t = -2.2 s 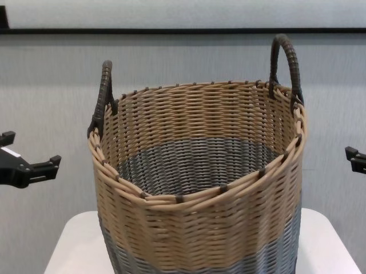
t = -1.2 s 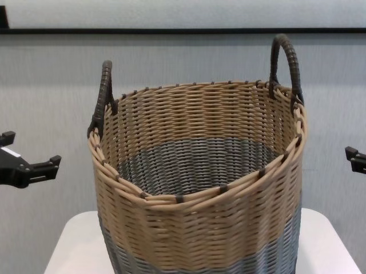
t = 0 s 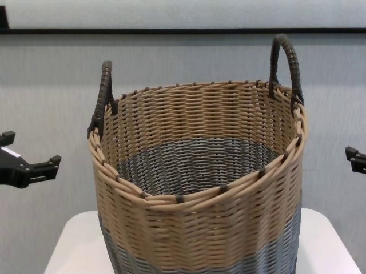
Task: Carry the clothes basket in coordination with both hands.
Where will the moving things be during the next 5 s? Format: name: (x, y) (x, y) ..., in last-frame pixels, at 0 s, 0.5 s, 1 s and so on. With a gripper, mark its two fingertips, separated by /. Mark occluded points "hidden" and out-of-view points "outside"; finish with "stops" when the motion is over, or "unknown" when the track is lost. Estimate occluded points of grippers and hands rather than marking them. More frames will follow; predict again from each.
robot's left gripper: (15, 126)/(58, 149) (7, 117)/(50, 139) outside/(27, 108) outside/(11, 75) outside/(25, 50) (2, 37)/(42, 43) (23, 50)/(60, 53) (48, 68)/(84, 66) (68, 71)/(103, 66) (77, 79)/(113, 79) (84, 81)/(120, 86)
robot's right gripper: (345, 152)/outside (360, 150)/outside outside outside outside outside outside outside outside outside outside

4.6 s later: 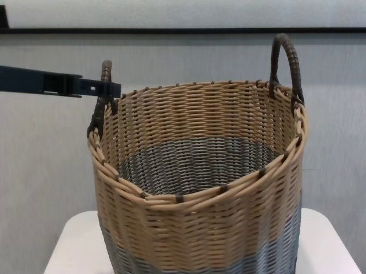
robot's left gripper: (79, 80)/(115, 81) (84, 81)/(121, 87) stops
robot's right gripper: outside outside outside outside outside (333, 24)/outside (297, 29)/(337, 29) (273, 47)/(310, 46) (261, 59)/(298, 58) (255, 65)/(292, 63) (253, 64)/(289, 62)

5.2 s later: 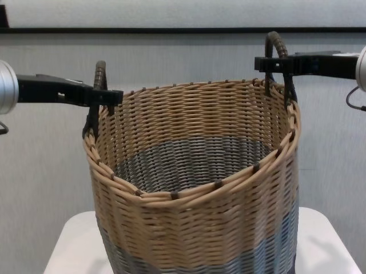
robot's left gripper: (82, 77)/(120, 86) (85, 77)/(122, 87) (90, 74)/(127, 85) (91, 71)/(128, 83) (93, 72)/(127, 83) (99, 74)/(122, 81) (105, 76)/(114, 79) (106, 77)/(109, 78) stops
robot's right gripper: (253, 63)/(290, 61) (253, 63)/(290, 60) (253, 64)/(290, 60) (253, 64)/(289, 60) (253, 64)/(289, 60) (257, 64)/(285, 61) (264, 63)/(280, 62) (270, 63)/(277, 62) stops

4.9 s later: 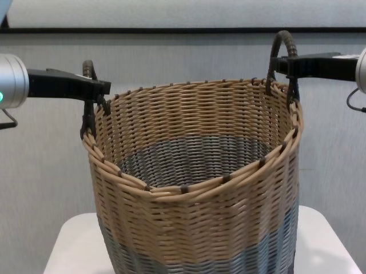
woven clothes basket: (196, 180) (197, 180) (197, 161) (198, 144) (201, 127) (204, 119) (202, 113) (203, 114) stops
robot's left gripper: (107, 77)/(108, 77) (109, 74)/(110, 74) (111, 52)/(112, 52) (111, 14)/(112, 15) outside outside outside outside outside stops
robot's right gripper: (270, 63)/(277, 63) (272, 61)/(278, 61) (278, 45)/(285, 44) (286, 14)/(293, 13) outside outside outside stops

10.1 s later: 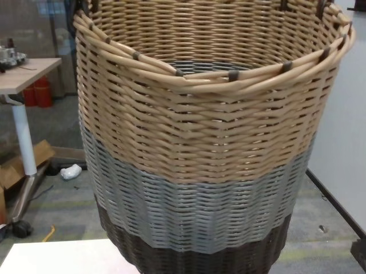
woven clothes basket: (205, 116) (205, 116) (193, 125) (160, 142) (122, 159) (100, 171) (86, 178) (81, 181) (77, 182) (77, 194) (87, 201)
robot's left gripper: outside outside outside outside outside (11, 15)/(12, 15) outside outside outside outside/(1, 54) (10, 72)/(12, 73)
robot's right gripper: outside outside outside outside (207, 6)/(213, 5) (181, 21)/(186, 19) (161, 37)/(167, 34) (148, 46)/(153, 43) (140, 54)/(145, 51) (136, 68)/(141, 66) (141, 78)/(147, 75)

